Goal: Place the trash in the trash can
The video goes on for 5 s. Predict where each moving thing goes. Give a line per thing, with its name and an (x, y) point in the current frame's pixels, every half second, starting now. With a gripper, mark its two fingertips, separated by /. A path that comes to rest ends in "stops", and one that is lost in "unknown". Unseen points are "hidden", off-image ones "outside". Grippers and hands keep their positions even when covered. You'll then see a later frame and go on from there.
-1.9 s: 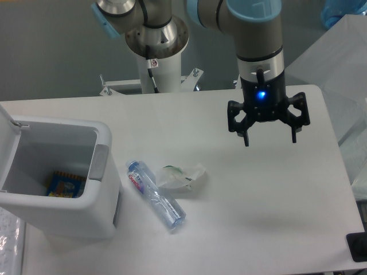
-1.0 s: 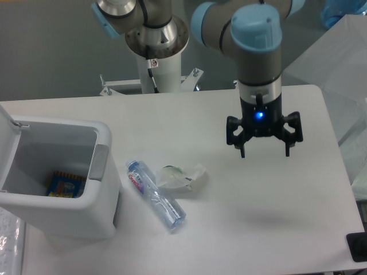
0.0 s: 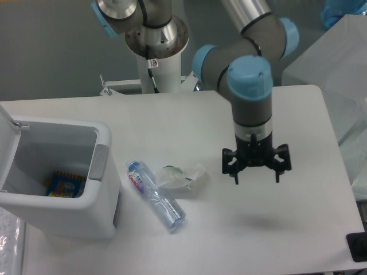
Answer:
crumpled white plastic wrapper: (179, 178) (179, 178) (179, 178) (179, 178) (179, 178) (176, 181) (178, 186) (184, 183) (146, 164) (80, 145) (40, 154)
gripper: (277, 178)/(240, 181) (238, 186)/(207, 176) (223, 182)/(193, 169) (209, 184)/(182, 168) (199, 188)/(175, 172) (191, 188)/(180, 180) (186, 184)/(186, 184) (211, 185)/(211, 185) (168, 167)/(168, 167) (96, 138)/(96, 138) (60, 155)/(60, 155)

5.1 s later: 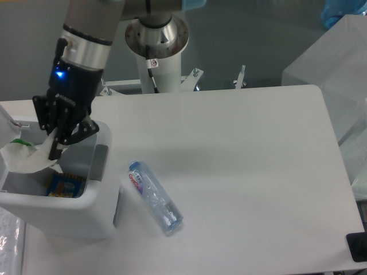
crumpled white plastic wrapper: (31, 156) (53, 174) (63, 182) stops
gripper: (55, 157)/(55, 157) (62, 167)/(42, 153) (107, 161)/(64, 142) (189, 162)/(145, 159) (208, 200)/(174, 207) (205, 211)/(175, 220) (197, 214)/(167, 224) (194, 215)/(163, 225) (198, 214)/(167, 225) (194, 214)/(163, 224) (190, 214)/(160, 224)

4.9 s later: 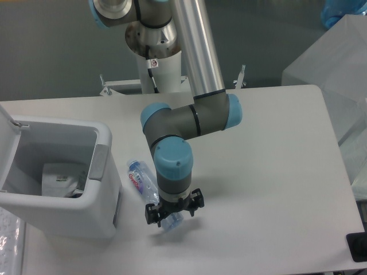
clear plastic water bottle: (155, 197) (155, 197) (155, 197) (155, 197) (159, 194) (159, 194) (174, 202) (194, 209) (192, 198) (182, 192) (172, 189)
gripper: (191, 214)/(161, 224) (185, 215)/(155, 225) (186, 215)/(158, 226) (184, 216)/(160, 225) (181, 217)/(162, 225) (180, 217)/(162, 224) (195, 223)/(175, 230) (228, 234)/(204, 244) (227, 221)/(199, 230) (218, 215)/(189, 223) (202, 214)/(170, 217)

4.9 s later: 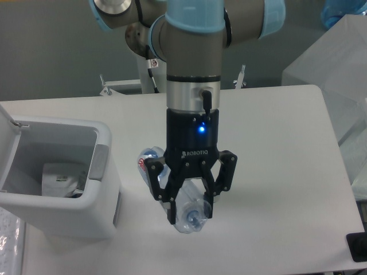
clear plastic water bottle: (174, 190) (167, 188) (132, 183) (100, 177) (67, 173) (47, 175) (50, 179) (53, 182) stops
gripper: (206, 215)/(174, 220) (194, 213)/(160, 216) (159, 211)/(123, 210) (117, 208)/(81, 204) (82, 200)/(47, 194) (46, 202)/(13, 194) (48, 202)/(5, 189) (62, 200)/(8, 186) (233, 197)/(187, 195) (262, 181)/(222, 177) (262, 178)/(221, 174)

